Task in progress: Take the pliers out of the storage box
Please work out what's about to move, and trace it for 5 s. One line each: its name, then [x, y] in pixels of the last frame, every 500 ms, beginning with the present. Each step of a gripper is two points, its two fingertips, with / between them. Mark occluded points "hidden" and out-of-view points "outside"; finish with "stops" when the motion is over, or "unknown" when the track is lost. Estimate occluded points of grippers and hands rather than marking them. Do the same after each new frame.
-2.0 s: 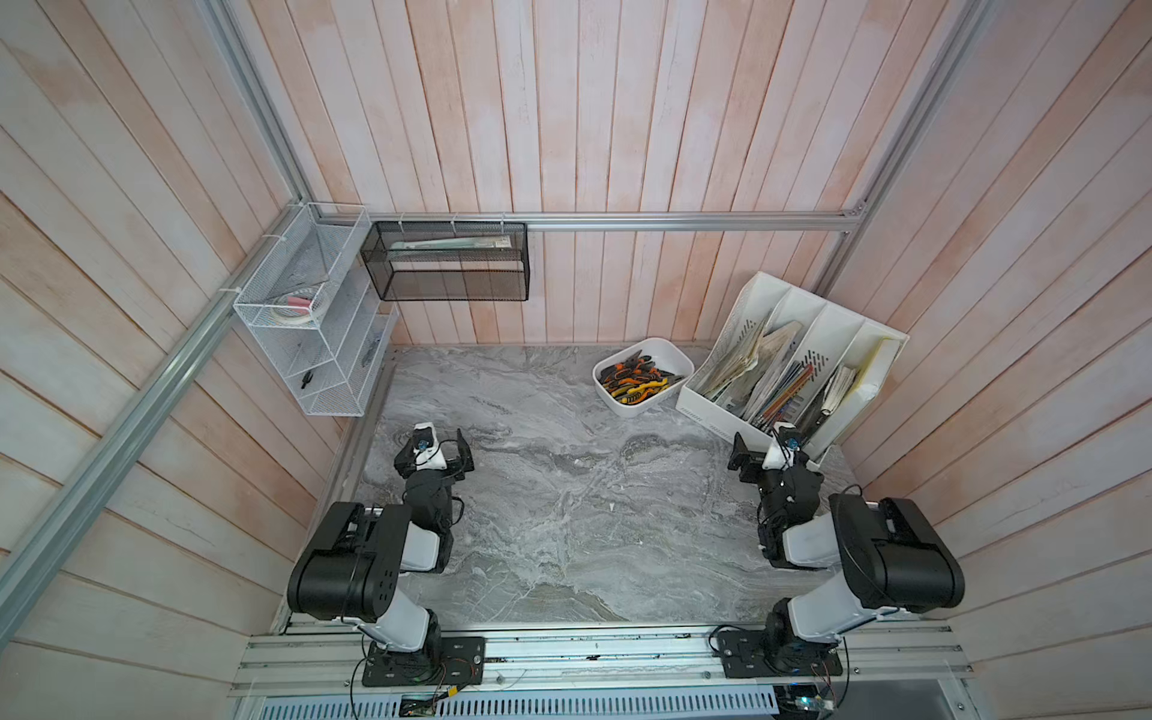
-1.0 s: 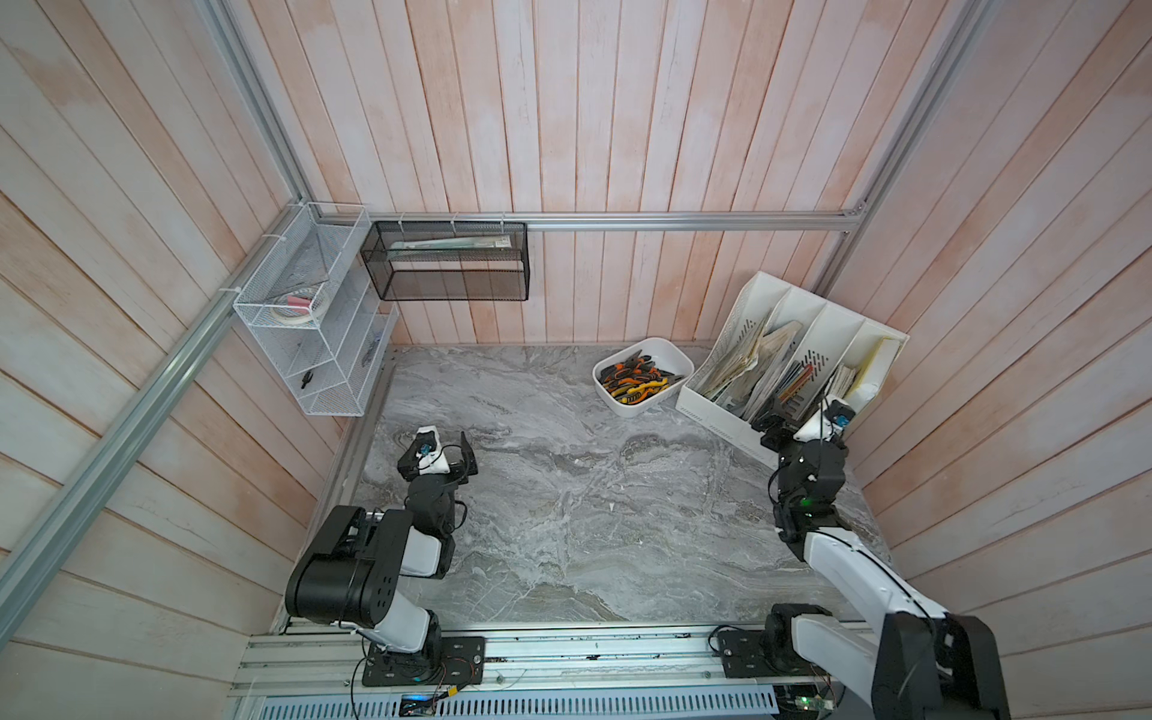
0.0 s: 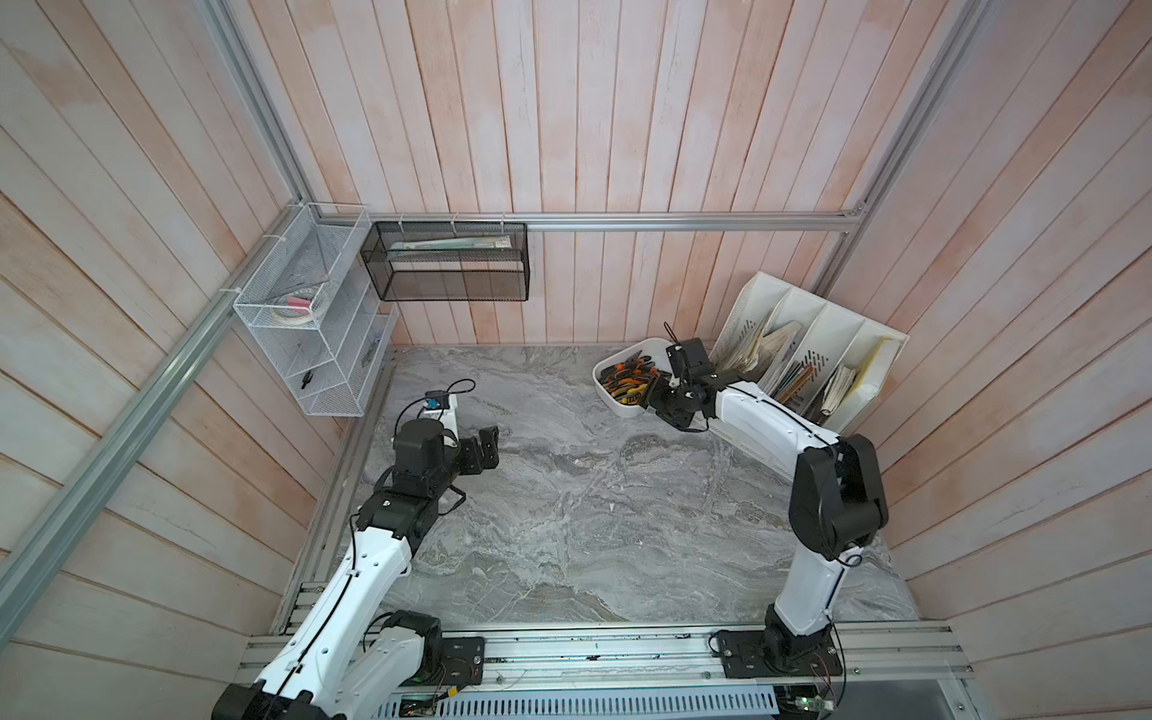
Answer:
white storage box: [643, 374] [643, 374] [640, 375] [623, 381] [597, 412] [568, 476] [556, 500] stops
black and orange long-nose pliers: [632, 376] [632, 376] [630, 377] [617, 385] [595, 418] [566, 482] [554, 507] [553, 509] [553, 509] [550, 504] [560, 487]
yellow-handled pliers: [646, 387] [646, 387] [644, 388] [632, 397] [612, 426] [585, 487] [575, 509] stops
orange-handled pliers: [639, 383] [639, 383] [637, 384] [625, 393] [605, 423] [579, 488] [570, 512] stops
black and orange cutting pliers: [623, 369] [623, 369] [621, 370] [607, 378] [580, 413] [547, 478] [534, 503] stops
robot's left gripper: [451, 432]/[496, 429] [463, 441]/[506, 439] [465, 443]/[508, 441] [466, 445]/[508, 442] [463, 469]/[504, 458] [467, 490]/[505, 472] stops
robot's right gripper: [639, 401]/[662, 416] [636, 397]/[654, 408] [644, 400]/[651, 404] [647, 398]/[650, 399] [627, 433]/[630, 433] [602, 506]/[605, 506] [571, 512]/[590, 511] [552, 489]/[569, 488] [556, 505]/[574, 502] [561, 508]/[569, 507] [568, 504]/[574, 503]

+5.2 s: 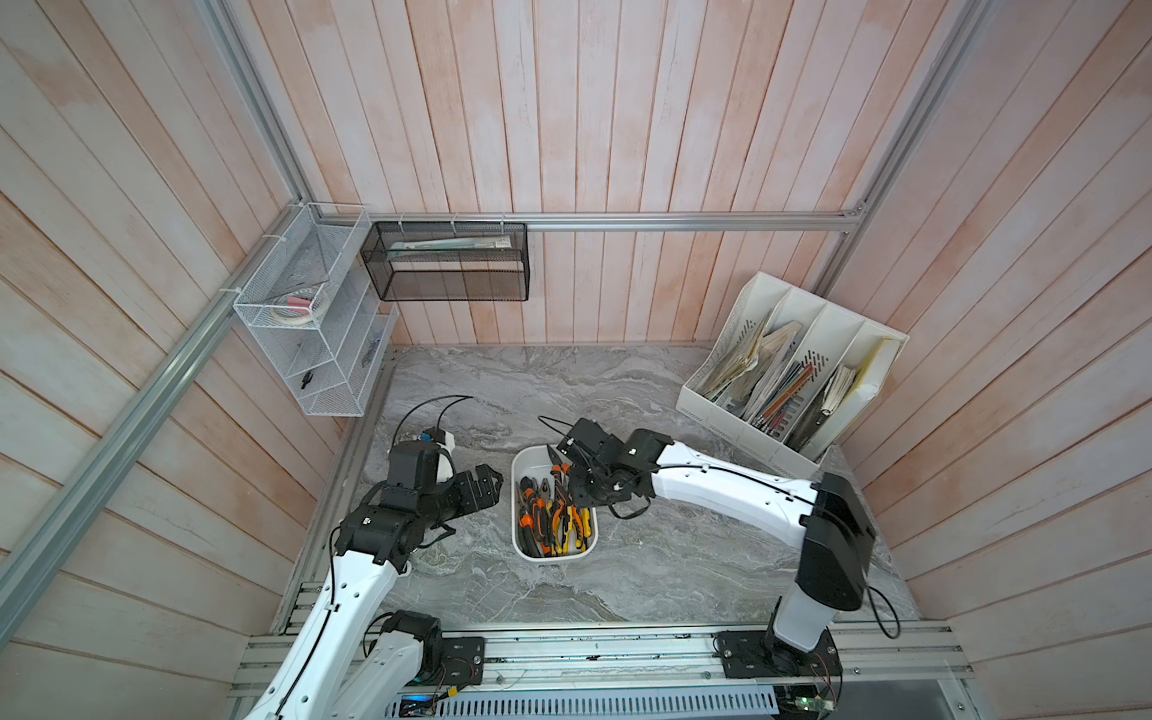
black and orange long-nose pliers: [565, 479] [645, 480] [647, 490] stops
robot's left gripper: [459, 492]/[501, 478] [460, 492]/[502, 479] [462, 493]/[504, 480] [467, 493]/[509, 481] [481, 496]/[522, 489] stops
robot's right gripper: [582, 493]/[588, 493] [663, 505]/[669, 506] [659, 513]/[665, 513] [641, 493]/[663, 496] [575, 484]/[594, 487] [559, 502]/[574, 504] [562, 505]/[572, 506] [563, 497]/[568, 497] [595, 457]/[596, 458] [585, 475]/[601, 474] [569, 484]/[586, 479]

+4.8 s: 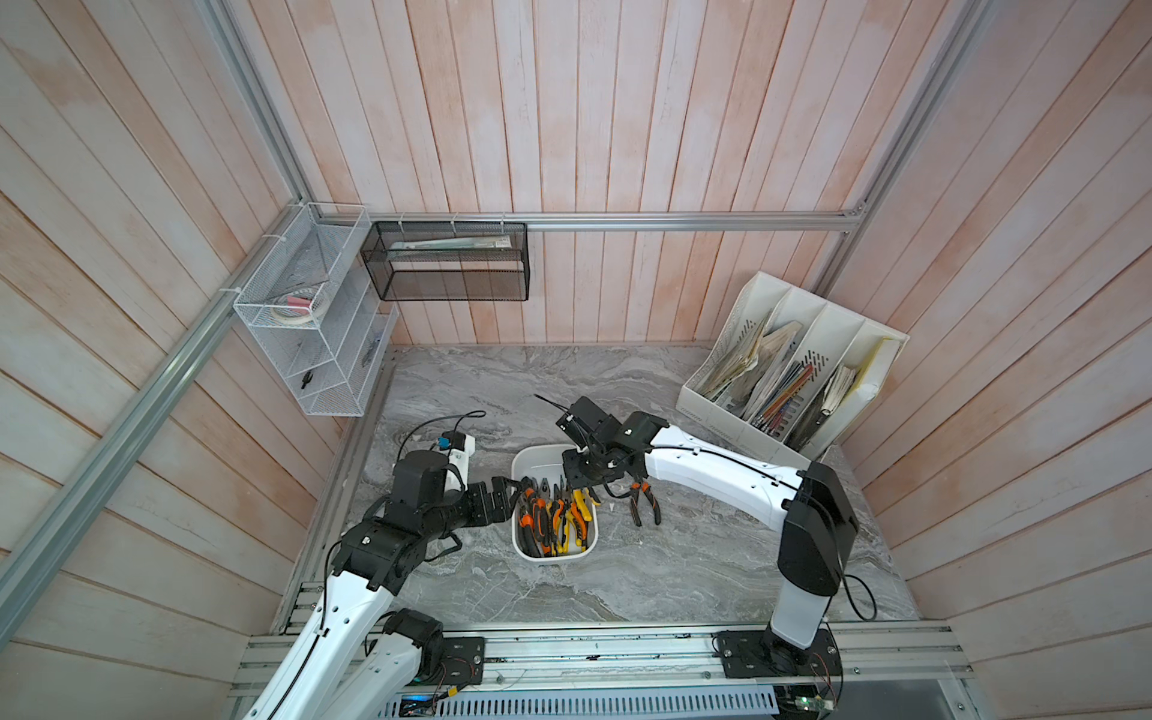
yellow-handled pliers: [578, 502] [578, 502] [578, 502] [572, 506] [641, 485] [682, 476] [689, 482] [688, 491] stops
robot's right gripper: [568, 476]/[585, 473] [569, 491]/[588, 484] [581, 499]/[596, 491] [589, 496]/[594, 493] [635, 486]/[642, 484] [717, 488]/[724, 488] [705, 493]/[711, 492] [686, 493]/[718, 492] [671, 483]/[713, 494] [672, 495]/[706, 503] [676, 499]/[699, 499]

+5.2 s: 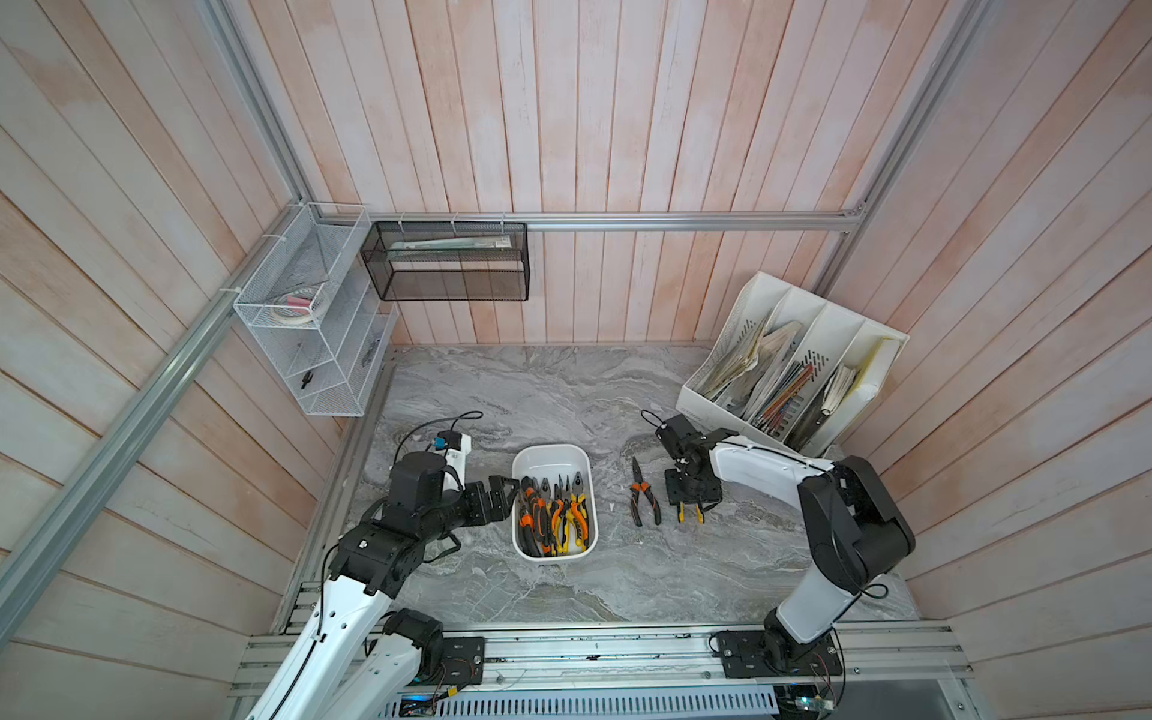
white storage box: [554, 502] [554, 502] [554, 502] [554, 502] [554, 502] [554, 502] [554, 502] [554, 502] [554, 502] [547, 502] [520, 504]
orange-handled pliers: [569, 513] [569, 513] [569, 513] [569, 513] [569, 513] [567, 511] [568, 501] [589, 480] [609, 486] [601, 486] [580, 484]
black and orange cutting pliers: [531, 506] [531, 506] [531, 506] [531, 506] [531, 506] [531, 504] [531, 502] [531, 502] [530, 502] [524, 503] [500, 508]
robot's right gripper: [676, 499]/[699, 497] [669, 496]/[701, 492] [608, 456]/[633, 457] [553, 512]/[578, 511] [536, 521]/[557, 521] [539, 520]/[548, 519] [545, 515]/[550, 514] [572, 488]/[577, 487] [597, 498]/[602, 499] [580, 500]/[584, 501] [553, 499]/[558, 500]

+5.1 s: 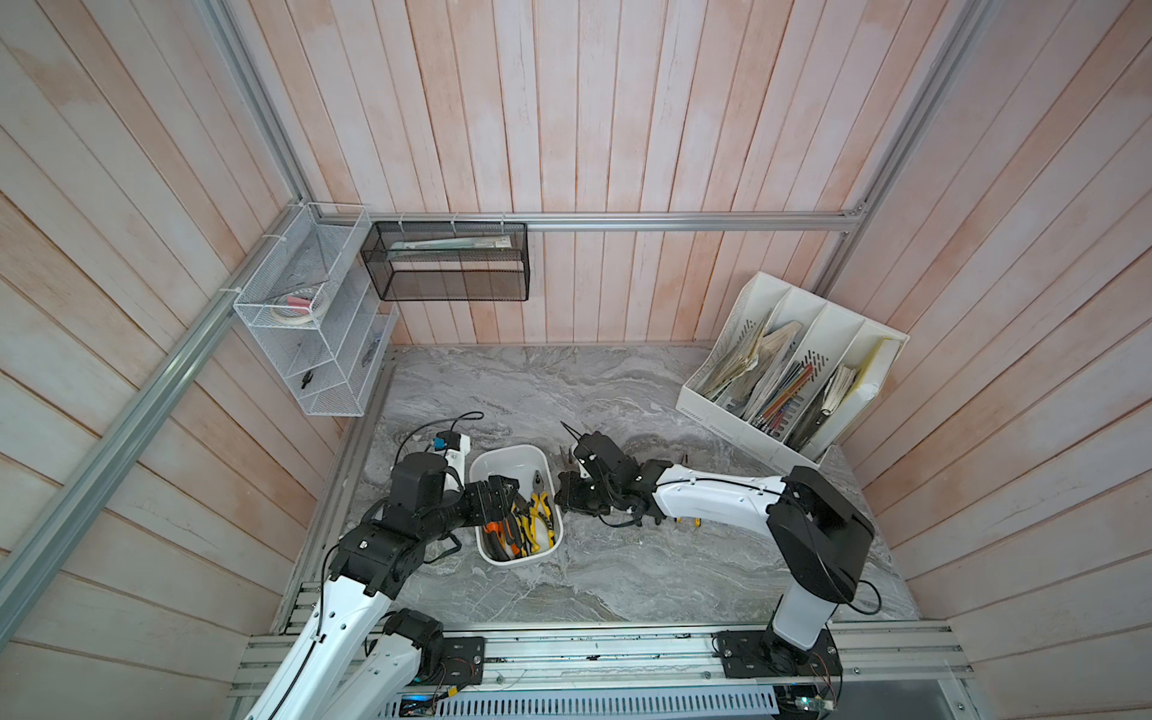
robot's left gripper: [475, 489]/[517, 484] [475, 489]/[517, 484] [474, 489]/[516, 484] [474, 489]/[516, 483] [473, 489]/[516, 483] [473, 489]/[516, 483] [473, 489]/[516, 483] [473, 489]/[516, 483] [459, 489]/[503, 481] [422, 516]/[465, 489] [428, 525]/[470, 497]
robot's right gripper: [556, 498]/[561, 499] [572, 499]/[583, 502] [570, 496]/[600, 498] [569, 468]/[601, 466] [574, 470]/[602, 466] [578, 476]/[595, 473] [584, 475]/[591, 474] [579, 467]/[603, 465] [528, 478]/[550, 475] [496, 500]/[517, 497] [490, 518]/[509, 514]

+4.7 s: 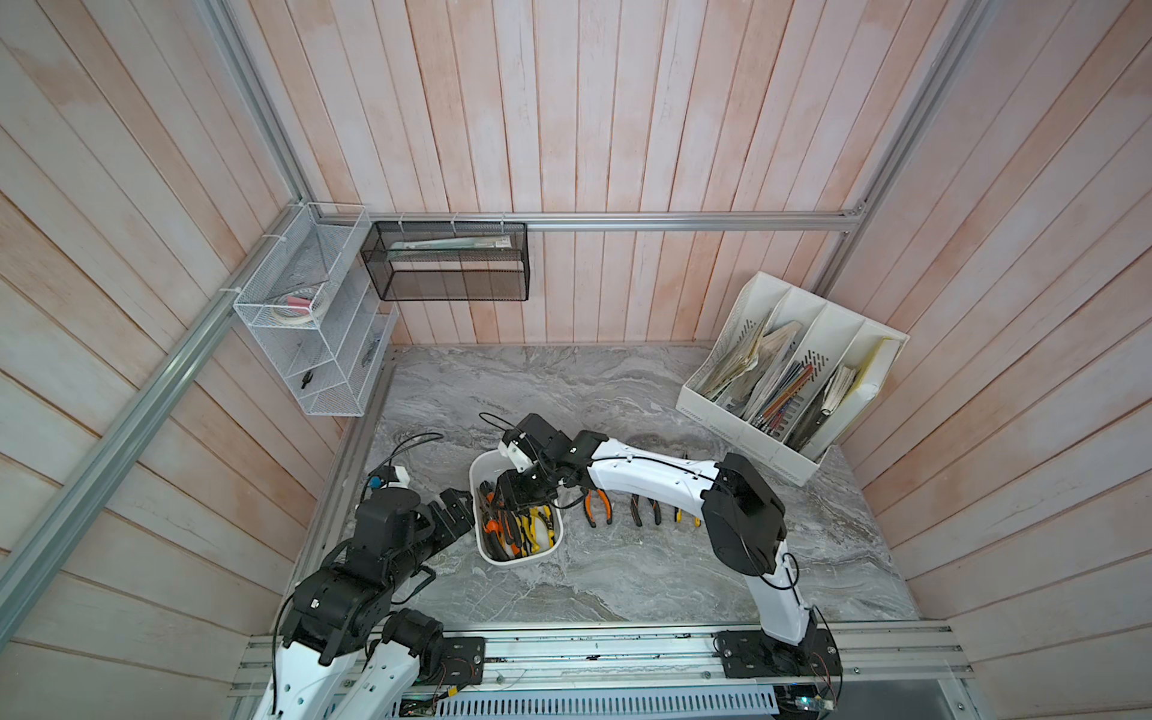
black and orange cutting pliers: [495, 509] [495, 509] [496, 508] [498, 507] [520, 491] [574, 453] [628, 416] [632, 428] stops
robot's left gripper: [428, 523]/[470, 496] [428, 530]/[469, 502] [429, 541]/[469, 512] [428, 543]/[468, 513] [427, 543]/[467, 513] [434, 540]/[474, 512] [448, 532]/[490, 507] stops
robot's right gripper: [492, 507]/[512, 503] [488, 521]/[505, 517] [488, 521]/[504, 517] [495, 520]/[502, 518] [510, 496]/[518, 494] [550, 437]/[556, 437] [639, 421]/[644, 421] [645, 427]/[649, 426] [629, 421]/[656, 417] [613, 409]/[651, 414] [614, 430]/[652, 435]

